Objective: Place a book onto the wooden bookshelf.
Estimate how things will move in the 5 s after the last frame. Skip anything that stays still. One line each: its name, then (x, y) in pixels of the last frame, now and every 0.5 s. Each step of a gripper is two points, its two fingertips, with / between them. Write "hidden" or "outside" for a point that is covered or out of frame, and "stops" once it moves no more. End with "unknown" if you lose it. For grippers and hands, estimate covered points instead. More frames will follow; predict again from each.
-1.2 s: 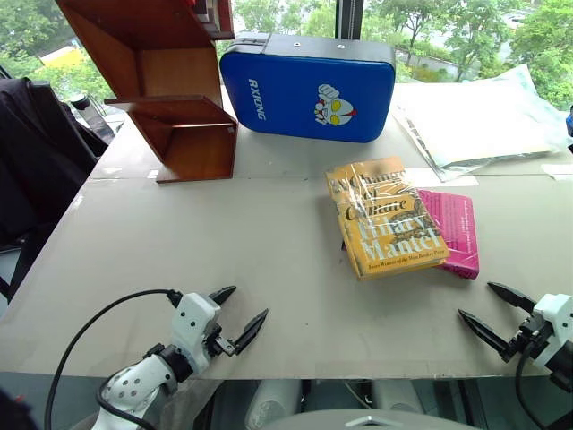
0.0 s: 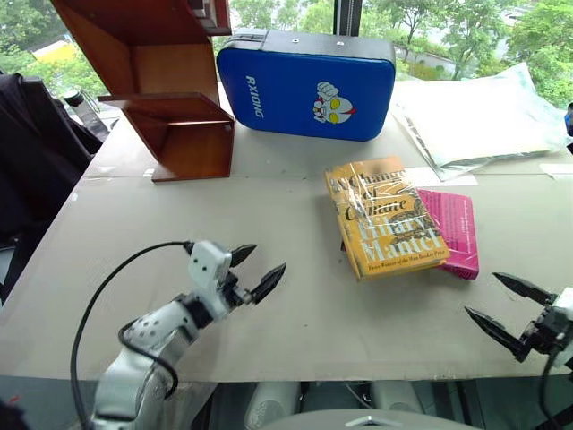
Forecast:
yellow Hilary Mantel book: (385, 217) (386, 216) (388, 216) (391, 214) (391, 221) (387, 221) (368, 162) (349, 103) (302, 56) (216, 35) (183, 57)
pink book: (410, 227) (411, 227) (412, 227) (414, 227) (415, 232) (416, 239) (416, 240) (417, 240) (418, 240) (416, 239) (413, 237)
left gripper: (257, 245)/(286, 263) (304, 229)/(321, 228) (351, 223)/(353, 205) (354, 218)/(353, 206) (352, 224)/(352, 212) (349, 219)/(351, 207) (329, 160)/(332, 150) (308, 100)/(313, 93) (262, 53)/(267, 53) (179, 31)/(183, 43) (157, 50)/(161, 65)
right gripper: (492, 273)/(464, 306) (492, 261)/(465, 299) (493, 255)/(465, 295) (491, 252)/(461, 292) (486, 246)/(455, 286) (482, 240)/(451, 280) (473, 215)/(445, 255) (464, 190)/(439, 231) (440, 144)/(423, 177) (397, 90)/(385, 109) (401, 90)/(383, 113)

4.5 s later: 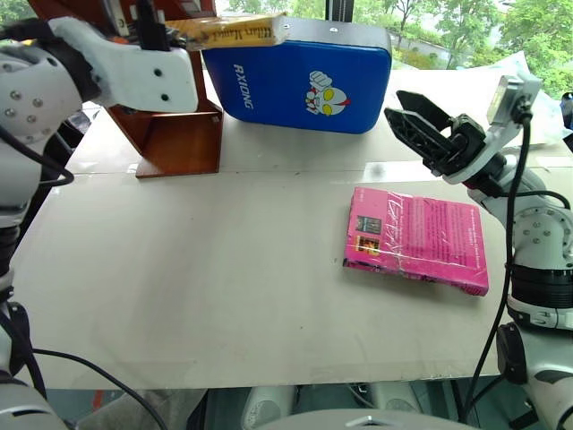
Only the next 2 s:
yellow Hilary Mantel book: (216, 35) (183, 57) (155, 74) (156, 76) (161, 77)
left gripper: (179, 31)/(183, 43) (157, 50)/(161, 65) (137, 63)/(141, 85) (112, 63)/(125, 97) (100, 59)/(126, 97)
right gripper: (397, 90)/(385, 109) (401, 90)/(383, 113) (405, 89)/(382, 115) (409, 94)/(385, 121) (414, 102)/(389, 130)

